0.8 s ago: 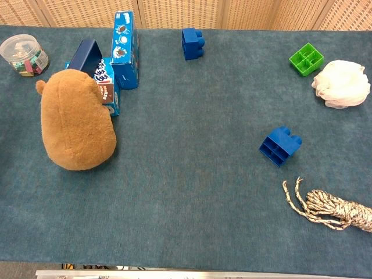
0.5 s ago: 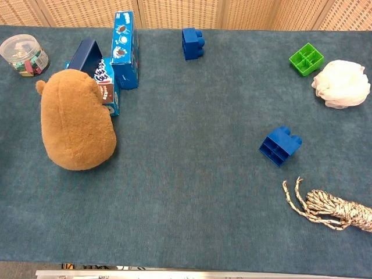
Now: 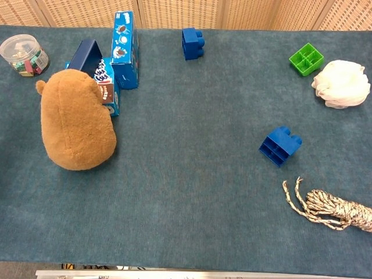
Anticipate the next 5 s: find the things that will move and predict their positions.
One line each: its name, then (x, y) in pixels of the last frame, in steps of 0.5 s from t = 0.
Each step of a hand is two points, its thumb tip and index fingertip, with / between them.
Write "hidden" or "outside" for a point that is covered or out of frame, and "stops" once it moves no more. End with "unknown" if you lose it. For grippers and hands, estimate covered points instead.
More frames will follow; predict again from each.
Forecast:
five-fingered robot hand: outside (41, 51)/(49, 37) (66, 45)/(74, 44) (90, 67)/(92, 63) (100, 71)/(102, 66) (105, 72)/(109, 67) (103, 75)/(105, 70) (99, 68)/(101, 61) (109, 76)/(110, 61) (103, 72)/(103, 54) (101, 73)/(100, 54)

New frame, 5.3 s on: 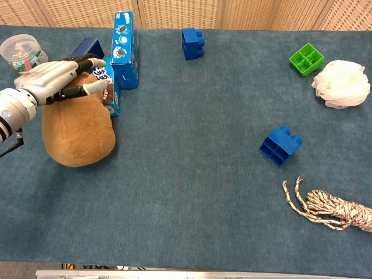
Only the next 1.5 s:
five-fingered robot hand: (107, 84)/(105, 63) (73, 62)/(66, 38) (41, 53)/(30, 20) outside

